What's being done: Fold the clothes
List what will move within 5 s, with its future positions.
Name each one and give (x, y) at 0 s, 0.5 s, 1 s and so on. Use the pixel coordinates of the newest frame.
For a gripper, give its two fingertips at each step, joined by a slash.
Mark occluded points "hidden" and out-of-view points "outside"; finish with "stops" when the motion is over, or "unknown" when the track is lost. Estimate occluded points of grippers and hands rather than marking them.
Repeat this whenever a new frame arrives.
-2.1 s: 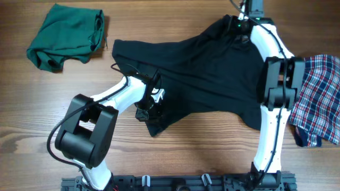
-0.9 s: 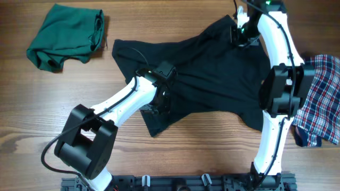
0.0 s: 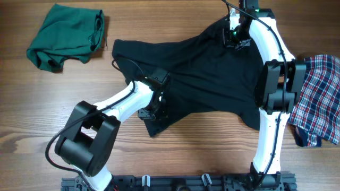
black t-shirt: (203, 75) (203, 76) (200, 80) (200, 80) (200, 80) (200, 80) (200, 80) (195, 85) (193, 88) (189, 90) (189, 89)
robot's left gripper: (157, 119)/(157, 119) (154, 127)/(154, 127) (141, 132)/(141, 132) (135, 135)/(135, 135) (142, 109)/(142, 109) (146, 119)/(146, 119) (145, 126)/(145, 126) (143, 147)/(143, 147) (138, 151)/(138, 151) stops
robot's right gripper: (225, 45)/(225, 45) (226, 43)/(226, 43) (234, 40)/(234, 40) (239, 39)/(239, 39) (237, 39)/(237, 39) (235, 39)/(236, 39) (235, 39)/(235, 39) (235, 39)/(236, 39) (218, 40)/(221, 40) (188, 46)/(189, 46) (197, 44)/(199, 44)

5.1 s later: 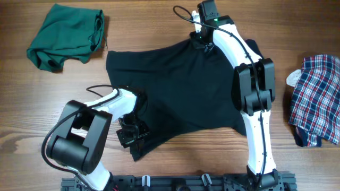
black t-shirt: (189, 89) (193, 80) (198, 75) (199, 75) (200, 75) (201, 75) (204, 75) stops
robot's left gripper: (138, 151)/(138, 151) (139, 150)/(139, 150) (142, 94)/(142, 94) (147, 64)/(147, 64) (148, 61)/(148, 61) (150, 64)/(150, 64) (150, 65)/(150, 65) (151, 68)/(151, 68) (156, 89)/(156, 89) (153, 92)/(156, 92) (158, 85)/(158, 85)
robot's right gripper: (197, 42)/(199, 41) (207, 31)/(209, 31) (212, 26)/(235, 25) (228, 63)/(242, 65) (232, 81)/(248, 84) (241, 84)/(256, 90) (250, 84)/(268, 94) (262, 72)/(286, 86) (253, 67)/(276, 79) (254, 61)/(277, 72) (233, 42)/(233, 42)

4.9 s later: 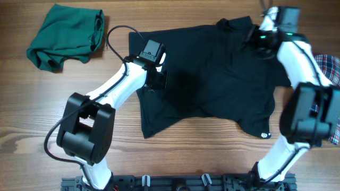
robot's left gripper: (159, 83)/(159, 83) (160, 79)/(160, 79) (138, 50)/(151, 50) (138, 50)/(155, 51) (140, 49)/(154, 50) (134, 38)/(147, 38) (134, 38)/(145, 38) (128, 32)/(138, 32) (130, 39)/(140, 38) (132, 38)/(138, 38) (134, 37)/(137, 37)
robot's right gripper: (245, 37)/(245, 37) (223, 39)/(235, 43) (223, 12)/(243, 20) (220, 12)/(240, 18) (219, 17)/(241, 20) (211, 19)/(232, 20) (212, 19)/(233, 20) (212, 27)/(230, 27) (215, 27)/(230, 27) (220, 25)/(227, 25) (223, 22)/(226, 22)

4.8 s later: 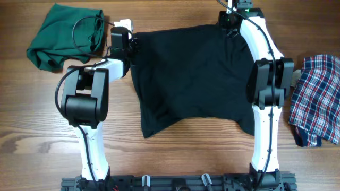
black t-shirt: (206, 76) (206, 76) (206, 76) (206, 76) (207, 77) (209, 80) (211, 83) (213, 85) stops
robot's left gripper: (135, 38)/(135, 38) (137, 38)/(137, 38) (136, 39)/(136, 39) (136, 41)/(136, 41) (134, 43)/(134, 43) (135, 50)/(135, 50) (141, 60)/(141, 60) (143, 67)/(143, 67) (140, 67)/(142, 67) (138, 60)/(142, 60) (141, 59)/(146, 59)
robot's right gripper: (223, 22)/(226, 22) (225, 23)/(225, 23) (228, 17)/(228, 17) (231, 24)/(231, 24) (242, 24)/(242, 24) (255, 31)/(255, 31) (262, 41)/(262, 41) (265, 45)/(265, 45) (259, 50)/(261, 50) (254, 40)/(259, 42) (250, 30)/(256, 32)

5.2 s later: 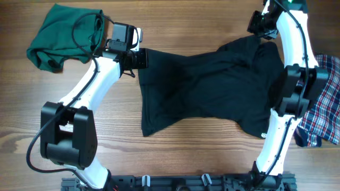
robot's left gripper: (141, 59)/(146, 59) (141, 60)/(146, 59) (140, 60)/(146, 59) (140, 60)/(146, 59) (140, 60)/(146, 60) (140, 59)/(146, 59) (140, 59)/(146, 59) (140, 63)/(145, 63) (143, 102)/(154, 101) (140, 116)/(153, 114) (146, 114)/(158, 112)
robot's right gripper: (249, 30)/(258, 34) (247, 43)/(255, 47) (257, 40)/(264, 43) (245, 58)/(245, 58) (255, 74)/(255, 74) (235, 48)/(236, 48) (231, 65)/(231, 65) (246, 62)/(254, 65) (241, 87)/(261, 95) (235, 109)/(257, 125) (249, 112)/(265, 133)

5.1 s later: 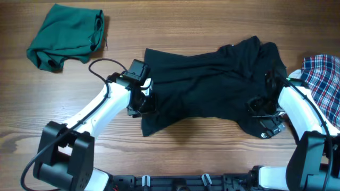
robot's left gripper: (147, 114)/(160, 112) (149, 115)/(158, 114) (153, 115)/(154, 115) (151, 115)/(154, 114) (151, 114)/(154, 114) (151, 114)/(155, 113) (144, 122)/(154, 121) (140, 128)/(153, 125) (140, 129)/(153, 126) (147, 126)/(148, 126) (151, 115)/(151, 115)
robot's right gripper: (249, 114)/(265, 135) (247, 119)/(263, 138) (249, 122)/(261, 135) (256, 120)/(273, 141) (253, 122)/(267, 146) (251, 124)/(262, 148) (253, 126)/(259, 139) (252, 126)/(260, 139) (252, 126)/(260, 139) (254, 129)/(257, 135) (258, 115)/(258, 115)

